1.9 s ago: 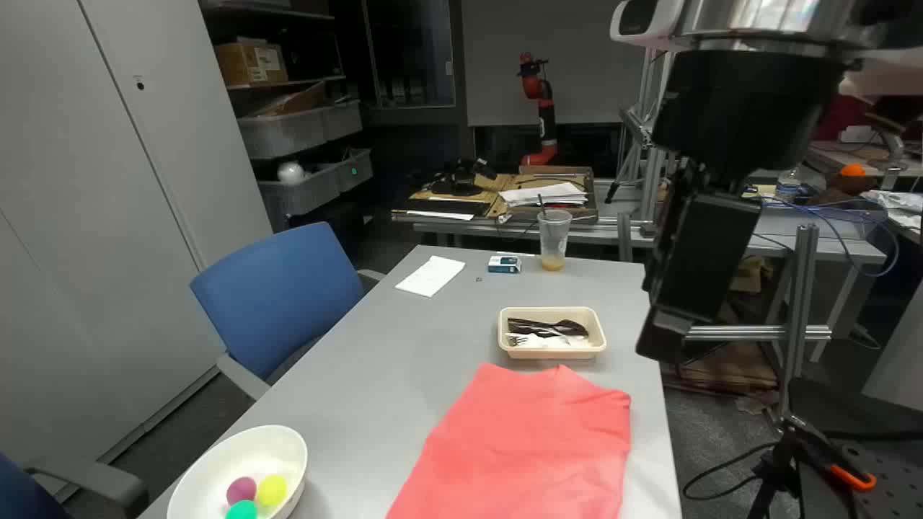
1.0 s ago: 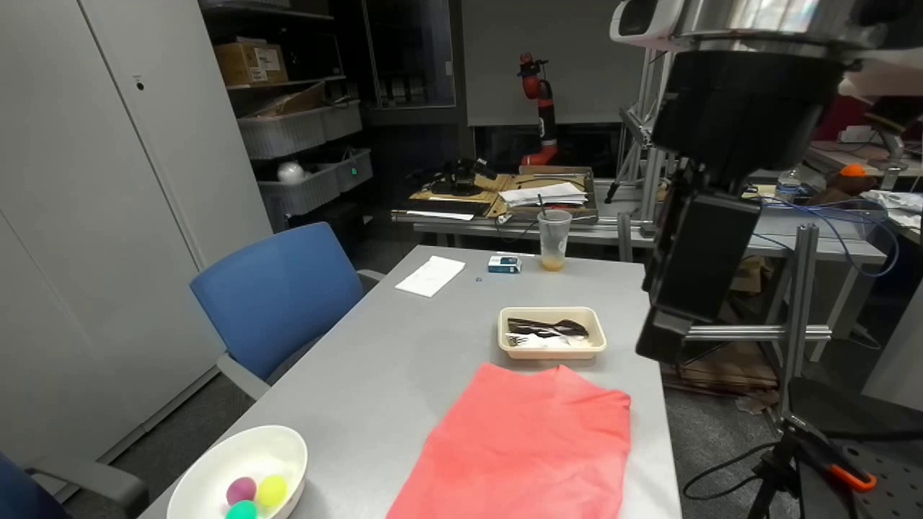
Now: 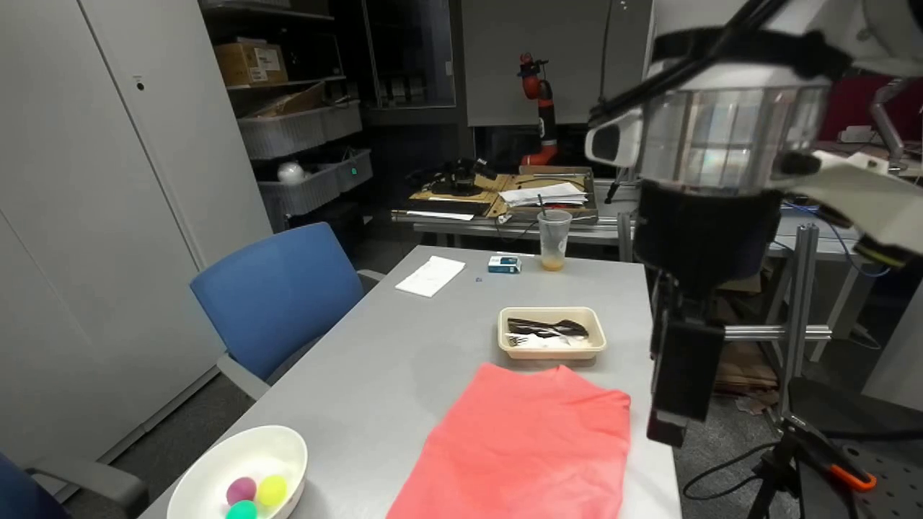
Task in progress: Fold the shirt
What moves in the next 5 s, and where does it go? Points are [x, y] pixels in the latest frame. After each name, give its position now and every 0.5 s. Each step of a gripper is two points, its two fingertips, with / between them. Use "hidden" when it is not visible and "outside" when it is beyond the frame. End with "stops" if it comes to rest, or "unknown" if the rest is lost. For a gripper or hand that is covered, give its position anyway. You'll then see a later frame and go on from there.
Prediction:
coral red shirt: [519, 464] [519, 464] [519, 464] [519, 464] [519, 464] [519, 464] [519, 464] [519, 464] [519, 465] [519, 471] [516, 493]
gripper: [663, 356]/[663, 428] [649, 417]/[647, 496] [652, 434]/[655, 516] outside outside outside outside outside outside outside outside

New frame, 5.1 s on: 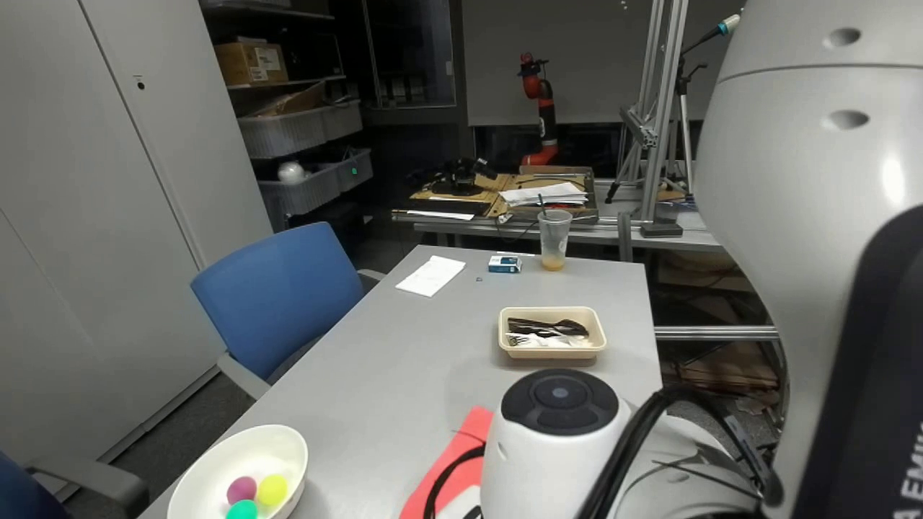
coral red shirt: [515, 499] [514, 506] [525, 498] [558, 475] stops
gripper: outside outside outside [599, 420]/[599, 427] [608, 395]/[612, 439] [609, 445]/outside [598, 512]/outside [596, 512]/outside [580, 451]/outside [567, 419]/[590, 483] [558, 432]/[579, 496]

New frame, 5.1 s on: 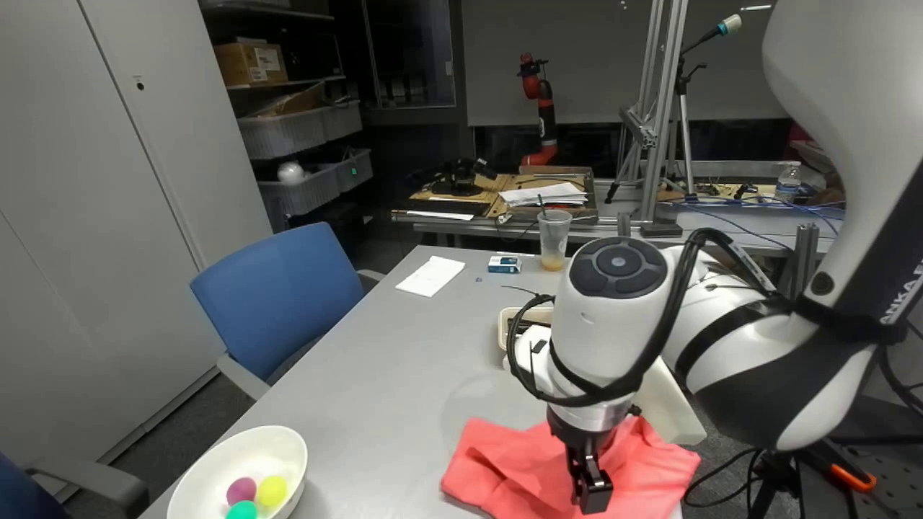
gripper: [558, 435]/[578, 498] [561, 462]/[569, 488] [546, 455]/[547, 460] [522, 402]/[523, 413] [525, 387]/[527, 433] [560, 417]/[571, 486] [604, 438]/[623, 518] [592, 435]/[606, 515] [596, 439]/outside [588, 400]/[601, 480] [615, 305]/[634, 376]

